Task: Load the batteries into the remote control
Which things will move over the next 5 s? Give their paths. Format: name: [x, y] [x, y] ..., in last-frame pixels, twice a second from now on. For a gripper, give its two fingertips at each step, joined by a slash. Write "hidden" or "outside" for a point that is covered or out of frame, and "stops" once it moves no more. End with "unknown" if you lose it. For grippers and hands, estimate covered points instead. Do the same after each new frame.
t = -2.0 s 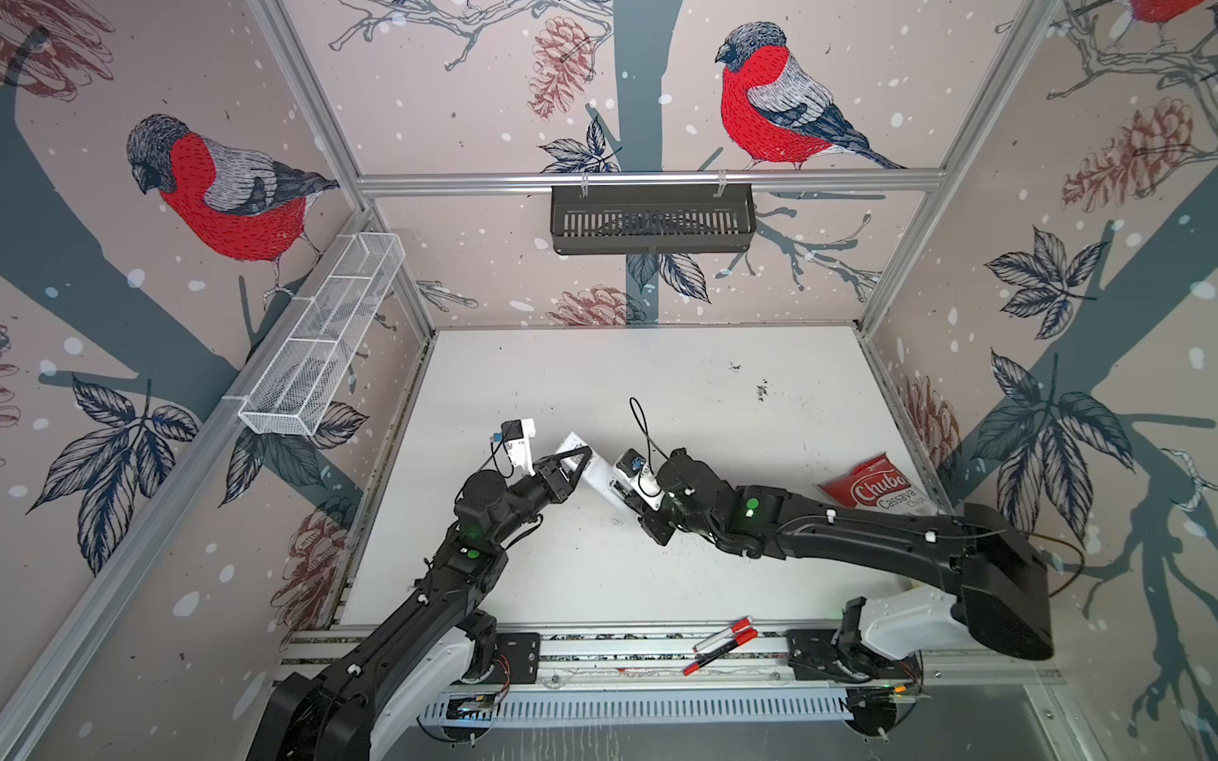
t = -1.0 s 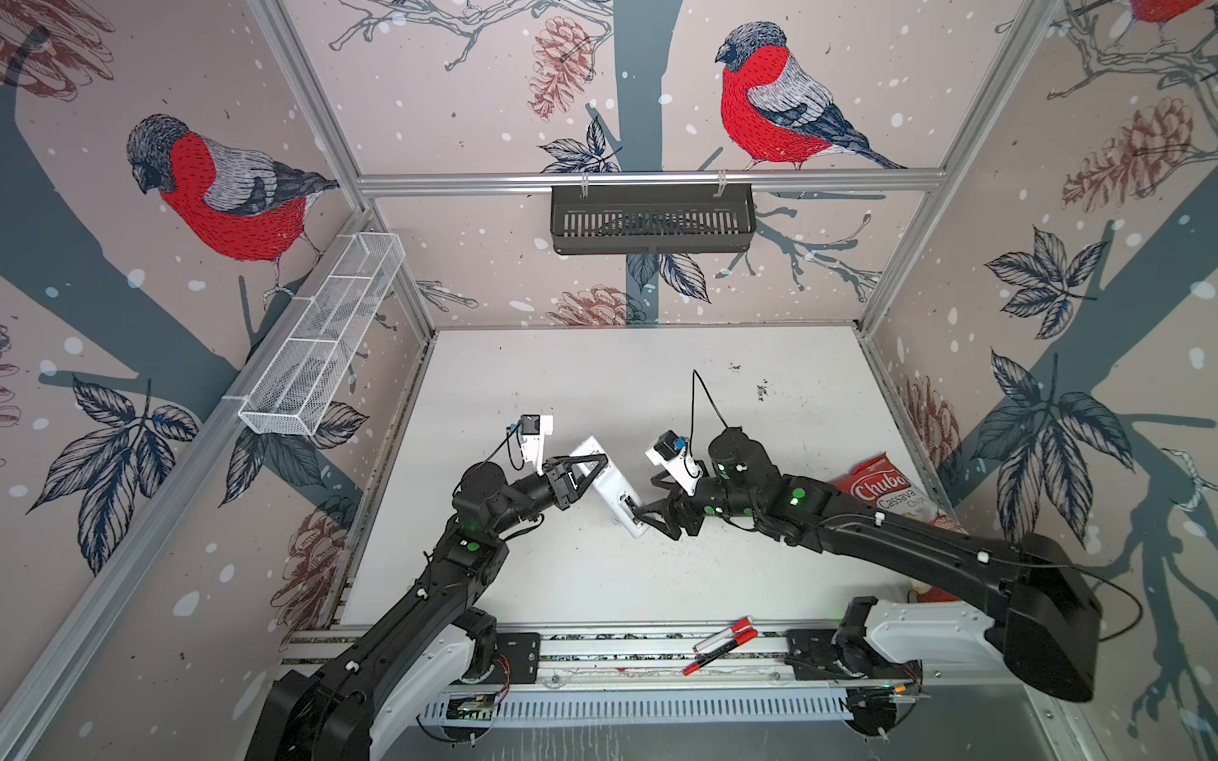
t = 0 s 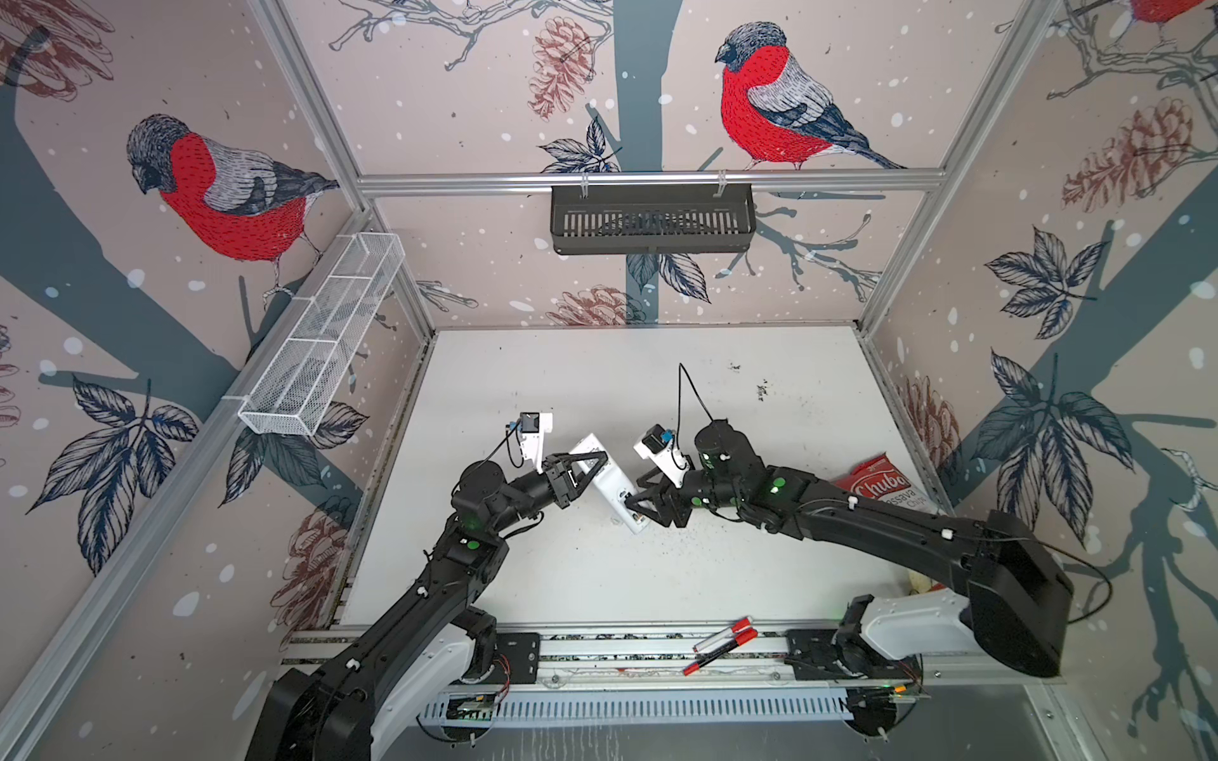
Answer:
right gripper: [638, 481]/[626, 502] [649, 468]/[631, 497] [682, 464]/[681, 490] [700, 474]/[710, 493] [700, 476]/[711, 499] [699, 481]/[708, 500] [697, 479]/[705, 498] [695, 478]/[702, 495] [695, 480]/[704, 497] [693, 483]/[702, 500] [662, 486]/[669, 500]

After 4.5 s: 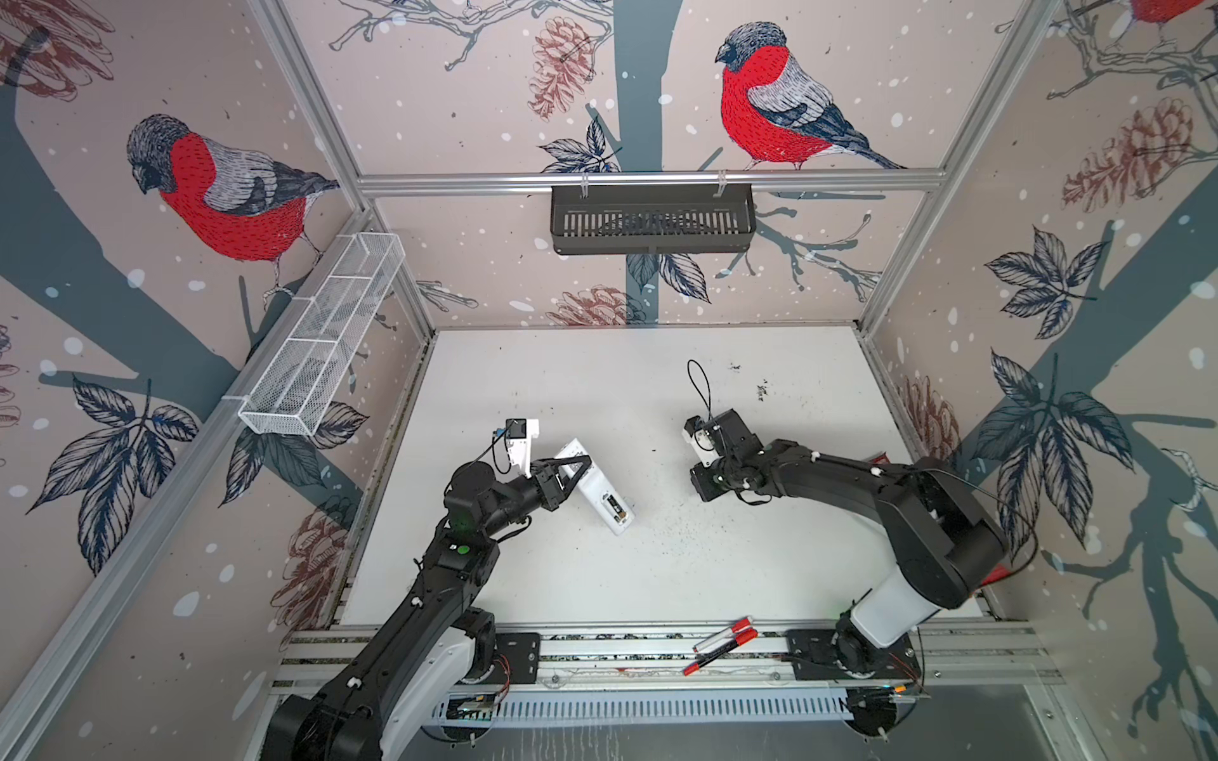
right gripper: [695, 483]/[704, 500] [664, 486]/[671, 500] [633, 489]/[638, 499] [609, 491]/[611, 498] stops

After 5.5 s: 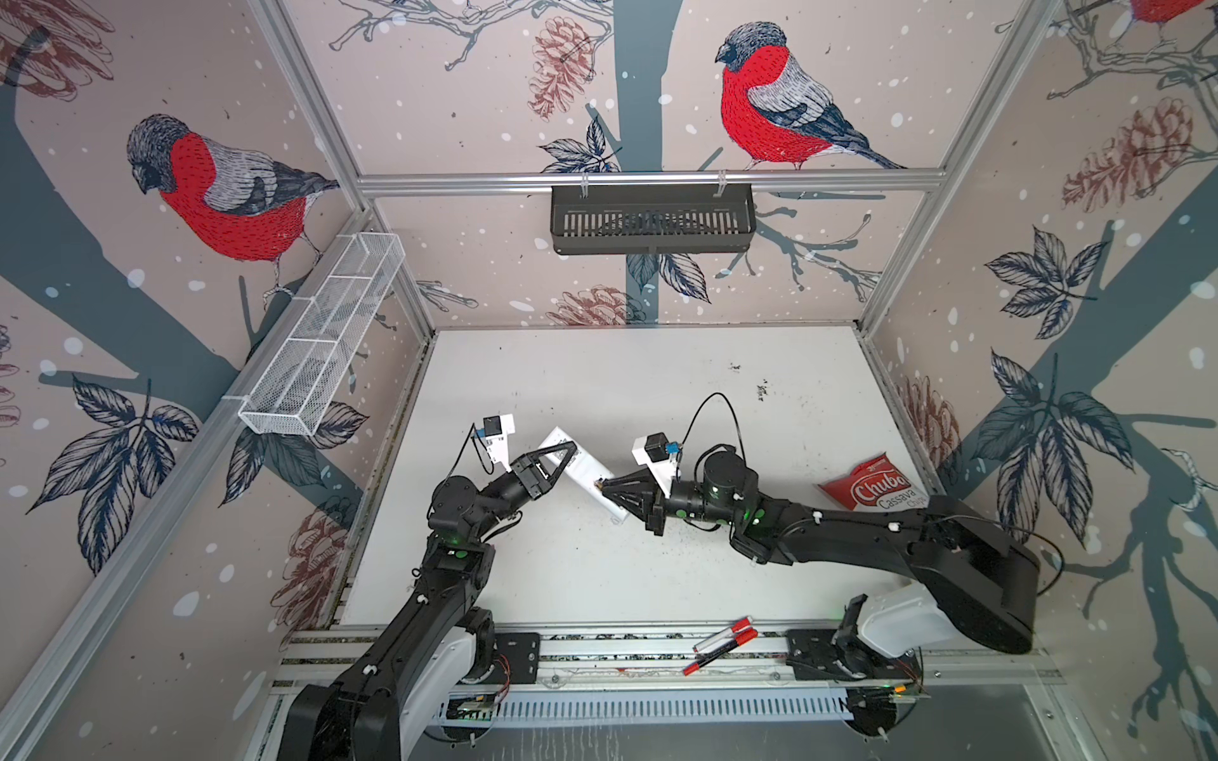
black battery: [605, 487] [607, 485] [607, 486] [610, 488] [612, 489] [611, 489] [609, 488] [614, 494] [640, 539] stops
right gripper: [599, 483]/[601, 491] [603, 485]/[603, 495] [605, 478]/[605, 489] [613, 471]/[608, 486] [627, 485]/[621, 499] [621, 497]/[619, 509] [618, 498]/[614, 512] [630, 501]/[624, 517] [660, 516]/[651, 535] [653, 525]/[642, 540] [641, 535]/[638, 548]

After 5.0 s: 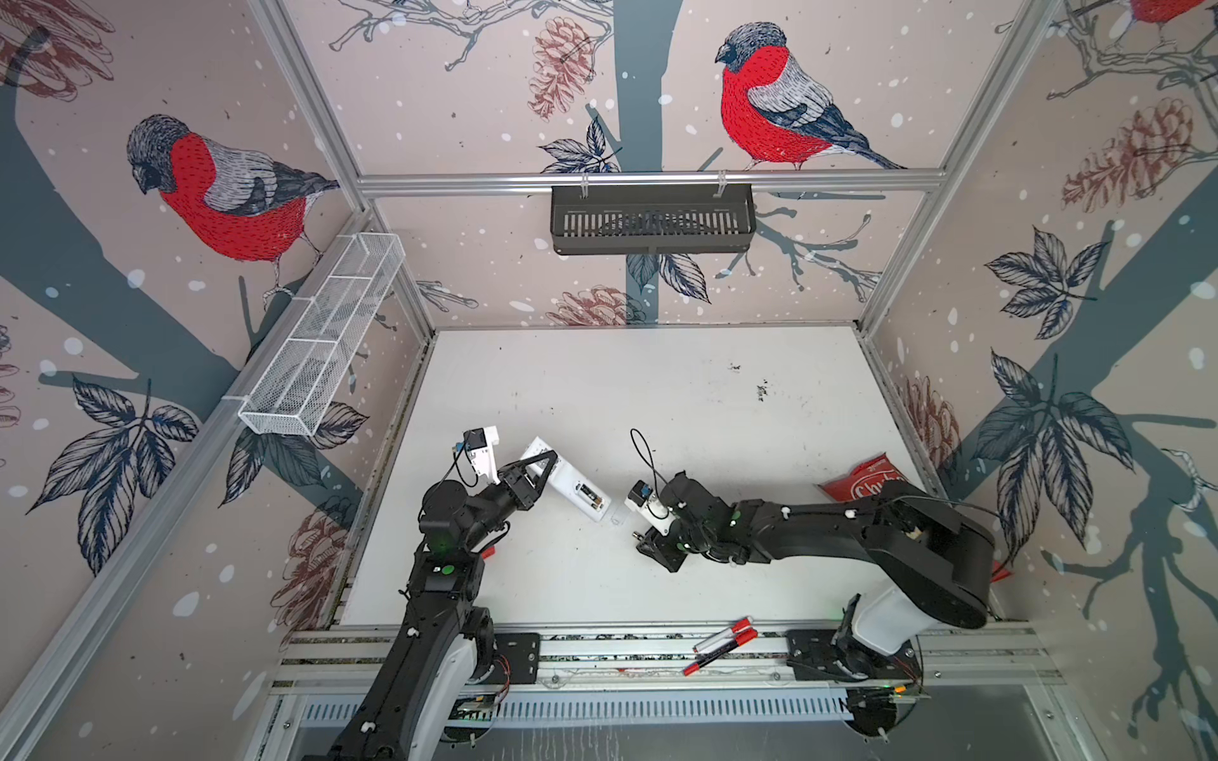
black battery: [643, 540] hidden hidden hidden hidden [611, 487] [596, 484] stops
right gripper: [641, 535]/[638, 548] [636, 532]/[632, 544] [635, 532]/[631, 544] [636, 535]/[633, 546] [637, 538]/[635, 548] [613, 491]/[611, 499] [589, 475]/[588, 484] stops

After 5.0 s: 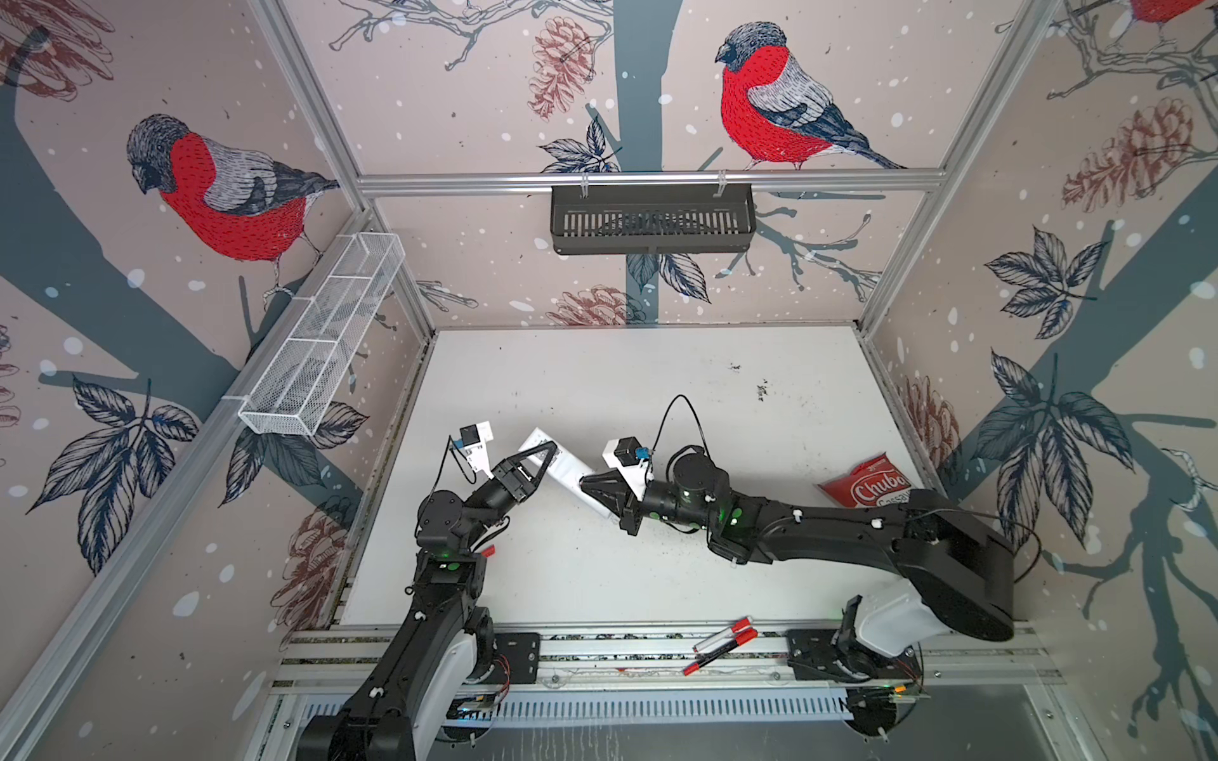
right gripper: [580, 479]/[580, 487] [586, 480]/[585, 489] [594, 470]/[590, 489] [594, 455]/[620, 489] [588, 468]/[604, 493] [581, 475]/[598, 496] [579, 477]/[596, 495] [581, 478]/[594, 493] stops

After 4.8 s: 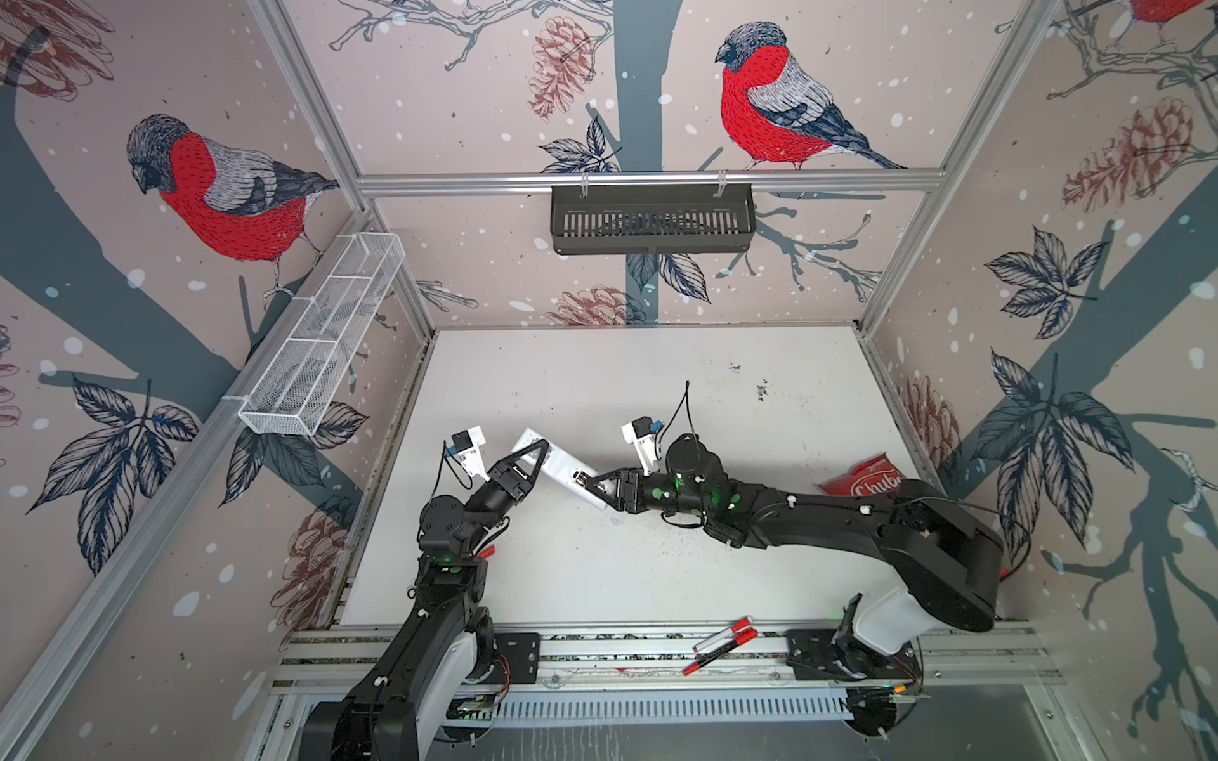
white remote control: [561, 468] [565, 470] [565, 469] [565, 469] [565, 468] [560, 464] [560, 463] [565, 471] [559, 481] [546, 491] [546, 493]
black battery: [588, 485] [592, 487] [592, 486] [592, 486] [592, 485] [587, 480] [587, 480] [590, 489] [579, 500] [563, 512] [563, 512]
black battery: [590, 481] [594, 483] [594, 483] [594, 482] [594, 481] [588, 476] [588, 476] [592, 486] [582, 497] [567, 508] [567, 510]
right gripper: [586, 479]/[592, 489] [594, 474]/[607, 491] [592, 474]/[604, 490] [590, 475]/[601, 490] [588, 476]/[598, 489] [582, 471]/[591, 484] [581, 471]/[594, 487] [598, 475]/[616, 497] [611, 497]/[626, 518] [609, 519]/[620, 537] [594, 502]/[607, 519]

